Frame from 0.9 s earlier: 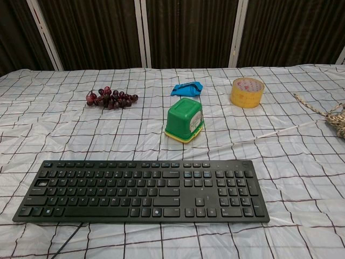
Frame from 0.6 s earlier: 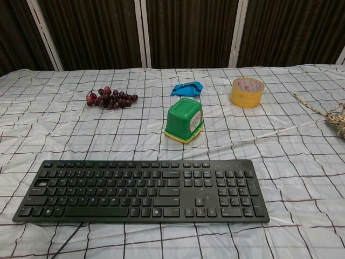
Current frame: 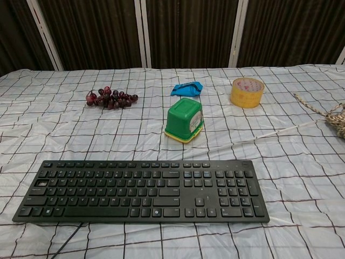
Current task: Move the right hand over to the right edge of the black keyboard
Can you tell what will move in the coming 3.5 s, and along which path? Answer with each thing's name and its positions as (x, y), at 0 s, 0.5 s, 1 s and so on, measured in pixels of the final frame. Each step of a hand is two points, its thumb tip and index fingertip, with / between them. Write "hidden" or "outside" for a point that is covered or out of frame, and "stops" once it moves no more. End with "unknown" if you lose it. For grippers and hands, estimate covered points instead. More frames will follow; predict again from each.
five-fingered robot hand: outside outside (303, 182)/(271, 152) (285, 193)/(256, 165) (278, 197)/(251, 172) (275, 197)/(250, 173) (277, 183)/(253, 153) (298, 141)/(274, 93)

